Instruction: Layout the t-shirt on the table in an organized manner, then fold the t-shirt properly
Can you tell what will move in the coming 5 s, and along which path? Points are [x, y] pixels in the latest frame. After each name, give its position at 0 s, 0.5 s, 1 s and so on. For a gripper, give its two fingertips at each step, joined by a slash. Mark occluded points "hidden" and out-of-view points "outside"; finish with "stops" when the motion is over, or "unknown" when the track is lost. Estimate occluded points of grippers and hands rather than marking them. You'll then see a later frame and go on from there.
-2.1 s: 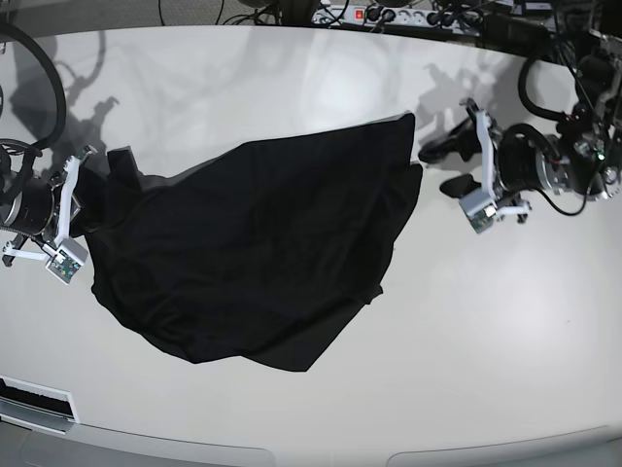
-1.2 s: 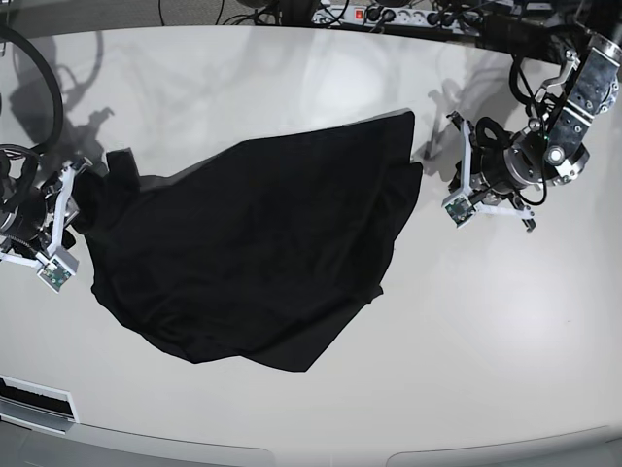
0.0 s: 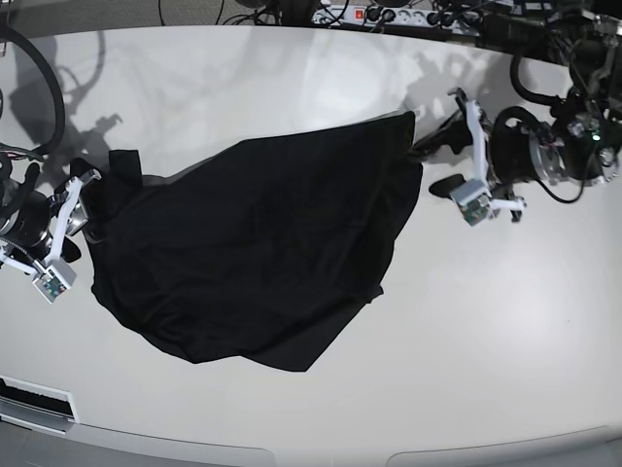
black t-shirt: [256, 244] [256, 246] [256, 249] [254, 250] [249, 250] [248, 250] [252, 251] [254, 251] [253, 255] [252, 260] [249, 260]
robot's left gripper: [448, 193]/[427, 162] [407, 163]/[388, 143] [445, 211]/[444, 210] [441, 220]/[439, 219] [441, 221]/[439, 219] [441, 220]/[439, 219] [440, 218]/[438, 216] stops
robot's right gripper: [105, 239]/[82, 257] [105, 240]/[82, 258] [117, 264]/[94, 283] [219, 126]/[202, 151] [217, 133]/[200, 160] [170, 161]/[167, 165] [200, 138]/[199, 142] [193, 216]/[191, 221] [126, 208]/[106, 232] [156, 246]/[131, 277] [220, 139]/[199, 173]

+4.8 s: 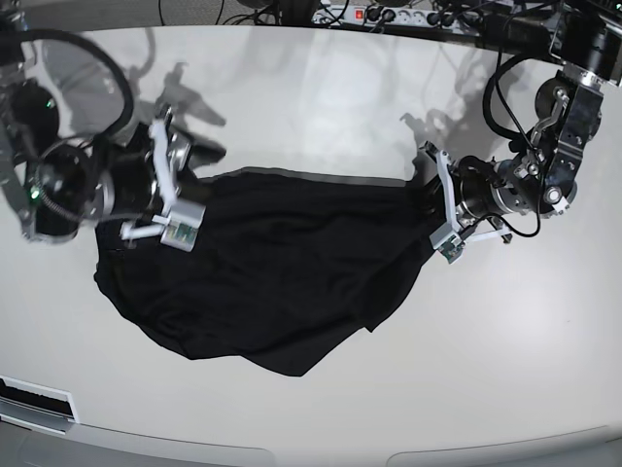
black t-shirt: [250, 261] [249, 260] [248, 259] [252, 258] [261, 258] [266, 231] [264, 215] [277, 202] [287, 202] [289, 200] [262, 189]
robot's left gripper: [439, 215]/[438, 214] [438, 215]/[437, 214] [438, 215]/[436, 214] [443, 211]/[442, 210] [480, 256]/[479, 254] [466, 212]/[465, 210] [463, 198]/[462, 196] [497, 163]/[496, 161] [516, 165]/[516, 164] [503, 183]/[487, 150] [529, 239]/[507, 209]
robot's right gripper: [223, 154]/[207, 192] [186, 131]/[160, 160] [167, 136]/[151, 151] [163, 159]/[162, 160] [140, 206]/[139, 207] [222, 28]/[222, 30] outside/[285, 1] [271, 37]/[261, 78] [222, 183]/[220, 184] [195, 183]/[194, 184] [100, 172]/[98, 172]

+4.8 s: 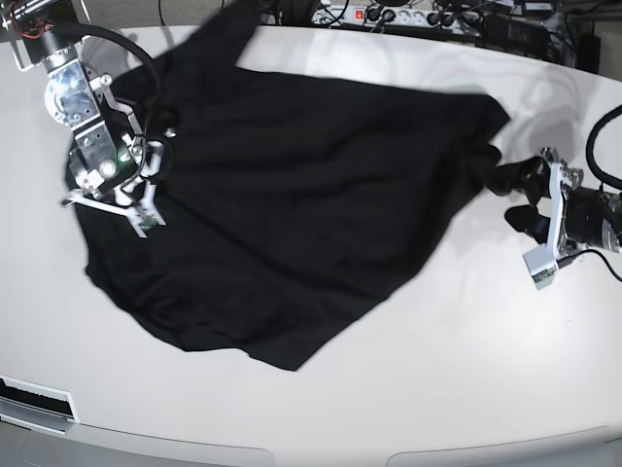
black t-shirt: [264, 189] [258, 188] [251, 188] [247, 190] [221, 192] [205, 181] stops
robot's left gripper: [519, 219]/[501, 186] [524, 257]/[494, 234] [469, 228]/[441, 213] [423, 265]/[421, 264] [325, 264]/[324, 263] [289, 103]/[289, 102] [277, 158]/[271, 126] [418, 295]/[391, 283] [406, 245]/[380, 241] [359, 240]/[331, 228] [338, 221]/[312, 213]
robot's right gripper: [119, 176]/[118, 177] [88, 187]/[87, 188] [85, 198]/[84, 199] [104, 196]/[103, 196] [121, 198]/[120, 199] stops

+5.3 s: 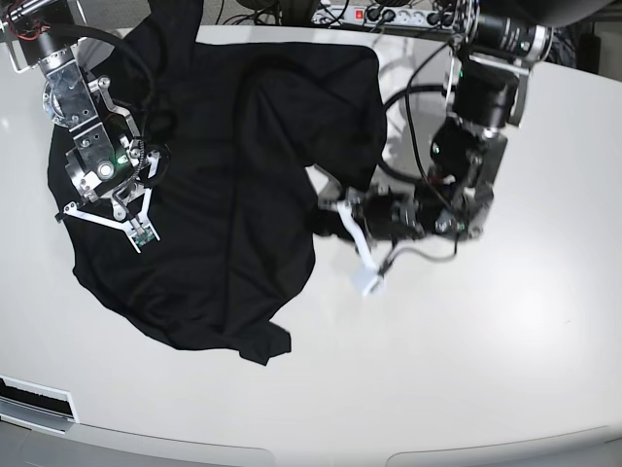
black t-shirt: [206, 178] [212, 185] [218, 192] [224, 199] [250, 208] [262, 213] [262, 213] [262, 213] [264, 215] [280, 222] [302, 228]
robot's left gripper: [327, 230]/[326, 230] [314, 308]/[313, 307] [309, 373]/[308, 373] [342, 370]/[341, 369] [430, 395]/[429, 395] [433, 412]/[399, 401] [485, 346]/[454, 352] [445, 263]/[416, 268] [419, 256]/[417, 256] [504, 385]/[502, 386] [548, 356]/[515, 360]

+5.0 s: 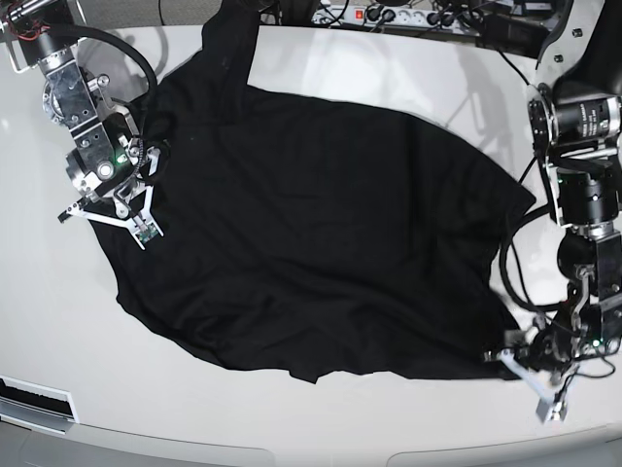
black t-shirt: [302, 228] [304, 230] [304, 230] [304, 230] [316, 223] [329, 218] [327, 218] [326, 218] [326, 218] [326, 218] [314, 216]
robot's left gripper: [544, 362]/[517, 365] [573, 302]/[540, 305] [548, 215]/[517, 214] [511, 194]/[508, 194] [561, 168]/[560, 168] [571, 177]/[570, 177] [560, 183]/[559, 183] [562, 183]/[560, 183] [560, 183]/[559, 182] [560, 182]/[559, 182] [566, 180]/[565, 180]
robot's right gripper: [126, 198]/[124, 198] [128, 200]/[127, 200] [128, 200]/[127, 201] [128, 201]/[127, 201] [135, 199]/[134, 200] [166, 251]/[165, 251] [135, 123]/[124, 127] [157, 117]/[132, 111] [165, 120]/[145, 113] [172, 119]/[171, 119] [136, 127]/[134, 128]

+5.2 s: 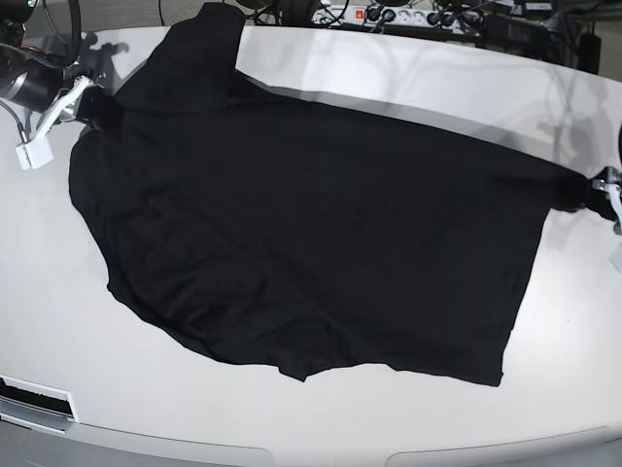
black t-shirt: [304, 215] [311, 203] [317, 191] [323, 180] [324, 169] [326, 163] [328, 159] [326, 163] [325, 175] [325, 186] [325, 193]
robot's left gripper: [572, 195]/[571, 194] [555, 162]/[554, 162] [562, 119]/[561, 118] [585, 90]/[584, 89] [573, 59]/[572, 58] [570, 66]/[570, 65] [597, 66]/[596, 65] [597, 94]/[596, 94] [585, 105]/[584, 104] [597, 150]/[597, 149] [613, 150]/[612, 149]
robot's right gripper: [121, 125]/[120, 126] [133, 116]/[131, 117] [137, 102]/[135, 103] [139, 84]/[137, 85] [140, 66]/[138, 67] [144, 31]/[142, 32] [140, 30]/[138, 31] [141, 44]/[139, 45] [131, 79]/[129, 80] [130, 90]/[128, 92] [127, 116]/[125, 117]

